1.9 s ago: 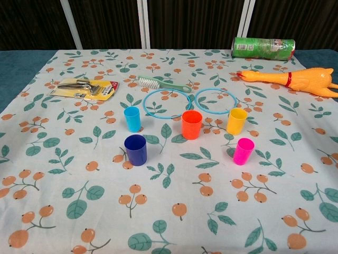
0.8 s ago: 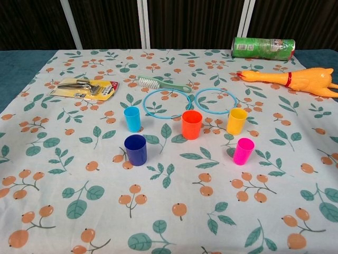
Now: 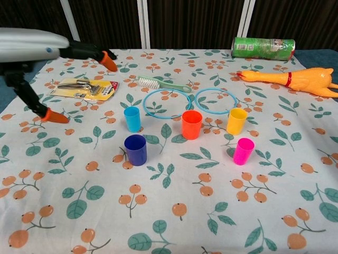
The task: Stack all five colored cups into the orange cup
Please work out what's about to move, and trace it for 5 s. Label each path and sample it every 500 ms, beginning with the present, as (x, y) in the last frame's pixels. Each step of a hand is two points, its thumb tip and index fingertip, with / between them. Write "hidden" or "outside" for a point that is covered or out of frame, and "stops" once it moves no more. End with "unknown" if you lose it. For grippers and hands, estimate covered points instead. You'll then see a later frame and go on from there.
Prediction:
dark blue cup: (136, 150) (136, 150) (136, 150) (136, 150) (134, 149) (150, 119) (182, 94) (192, 97) (192, 105) (192, 121) (192, 124)
left robot hand: (68, 121)/(116, 70) (113, 150)/(152, 114) (126, 158)/(154, 132) (128, 159)/(149, 138) (129, 155)/(144, 140) (145, 124)/(159, 110) (178, 99)/(191, 84) (190, 102)/(201, 87) (190, 110)/(201, 96) (181, 121)/(209, 87) (161, 103)/(192, 58)

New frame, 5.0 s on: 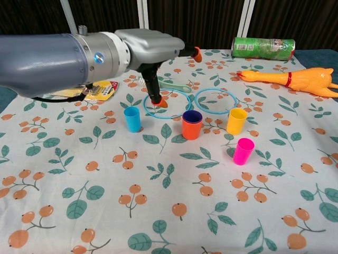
yellow cup: (237, 121) (237, 121) (237, 121) (237, 121) (237, 121) (237, 121) (237, 121) (237, 121) (238, 121) (230, 110) (208, 100)
left robot hand: (167, 106)/(200, 61) (78, 51)/(82, 4) outside outside outside outside outside outside outside outside outside
right robot hand: outside outside (314, 102)/(293, 51) (288, 114)/(269, 75) (260, 124)/(246, 97) (246, 123)/(234, 101) (239, 122)/(229, 104) (238, 123)/(231, 109) (239, 124)/(232, 111) (231, 113)/(225, 99) (209, 103)/(202, 89)

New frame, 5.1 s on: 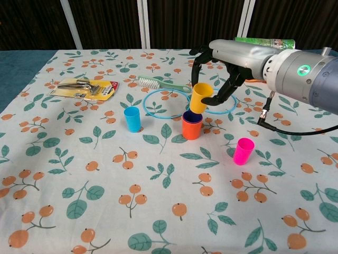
yellow cup: (201, 98) (193, 108) (194, 111) (192, 124) stops
left robot hand: outside outside outside (17, 28)/(32, 0) (35, 109)/(68, 58) (84, 118)/(110, 83) (107, 119)/(125, 96) (120, 120)/(133, 103) (124, 122)/(134, 107) (127, 123)/(136, 108) (127, 122)/(135, 110)
right robot hand: (202, 101)/(194, 86) (194, 111)/(186, 97) (194, 115)/(187, 101) (213, 111)/(194, 68) (286, 88)/(266, 35) outside outside outside outside outside outside

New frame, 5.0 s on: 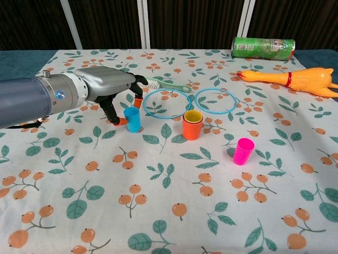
light blue cup: (133, 119) (147, 102) (178, 85) (187, 97) (189, 106) (192, 118) (193, 123) stops
left robot hand: (127, 122)/(135, 110) (141, 104)/(149, 91) (172, 88)/(181, 72) (182, 100)/(191, 85) (183, 109)/(191, 95) (176, 116)/(199, 80) (148, 91)/(174, 37) (114, 65)/(135, 4) outside outside outside
right robot hand: outside outside outside outside outside outside (303, 111)/(281, 59) (290, 120)/(265, 72) (271, 139)/(243, 98) (257, 149)/(234, 118) (255, 151)/(237, 128)

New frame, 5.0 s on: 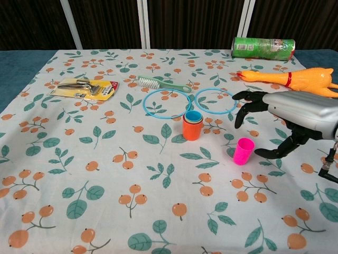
pink cup: (243, 151) (243, 151) (243, 151) (243, 151) (243, 151) (243, 150) (241, 138) (223, 108) (203, 105) (194, 107) (193, 122)
right robot hand: (255, 151)/(237, 128) (256, 154)/(239, 132) (254, 155)/(238, 135) (250, 155)/(236, 137) (247, 154)/(236, 139) (246, 153)/(237, 139) (245, 141)/(236, 126) (226, 110)/(218, 96) (204, 105)/(197, 93) (195, 108)/(189, 96) (199, 116)/(181, 88)

